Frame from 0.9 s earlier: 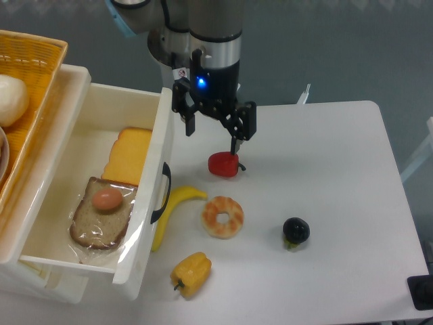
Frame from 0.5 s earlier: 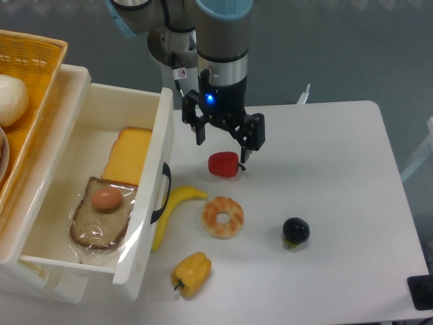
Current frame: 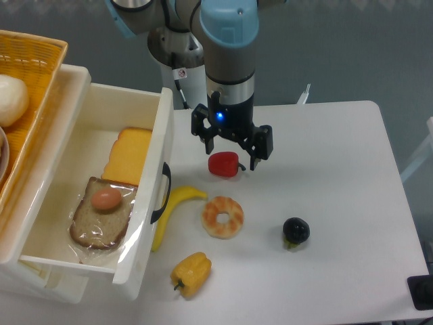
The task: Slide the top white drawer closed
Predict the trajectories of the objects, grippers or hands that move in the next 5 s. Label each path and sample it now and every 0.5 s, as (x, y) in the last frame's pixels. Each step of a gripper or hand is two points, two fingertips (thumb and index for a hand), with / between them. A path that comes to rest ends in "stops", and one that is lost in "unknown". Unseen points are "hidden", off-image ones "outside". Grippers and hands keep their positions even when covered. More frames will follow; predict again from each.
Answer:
white drawer with black handle: (98, 186) (98, 186) (98, 186) (98, 186) (98, 186) (98, 186) (98, 186) (92, 185) (86, 184) (79, 184) (65, 181)
brown egg: (107, 199) (107, 199) (107, 199) (107, 199) (107, 199) (107, 199) (107, 199) (98, 198) (89, 196) (80, 194) (63, 191)
wrapped brown bread slice: (103, 214) (103, 214) (103, 214) (103, 214) (103, 214) (103, 214) (103, 214) (94, 213) (85, 211) (75, 210) (58, 207)
yellow toast slice: (130, 157) (130, 157) (130, 157) (130, 157) (130, 157) (130, 157) (130, 157) (122, 156) (114, 155) (106, 153) (89, 150)
gripper: (252, 166)/(212, 151) (266, 172)/(224, 164) (265, 188)/(224, 185) (245, 209)/(206, 204) (235, 216)/(197, 211) (226, 218)/(188, 211) (221, 219)/(183, 212) (217, 219)/(179, 211) (208, 216)/(169, 207) (194, 213)/(154, 203) (173, 214)/(134, 201)

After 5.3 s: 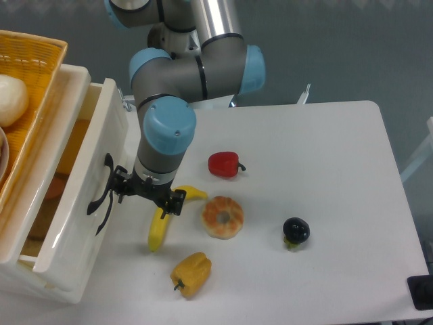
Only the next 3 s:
white drawer with black handle: (54, 179) (48, 178) (43, 177) stops
human hand: outside outside outside outside outside (53, 292)/(71, 252) (50, 256)/(68, 216)
gripper: (162, 214)/(123, 200) (150, 213)/(111, 197) (149, 214)/(110, 197) (143, 213)/(104, 196) (159, 217)/(121, 199) (195, 216)/(156, 195) (236, 202)/(204, 176)

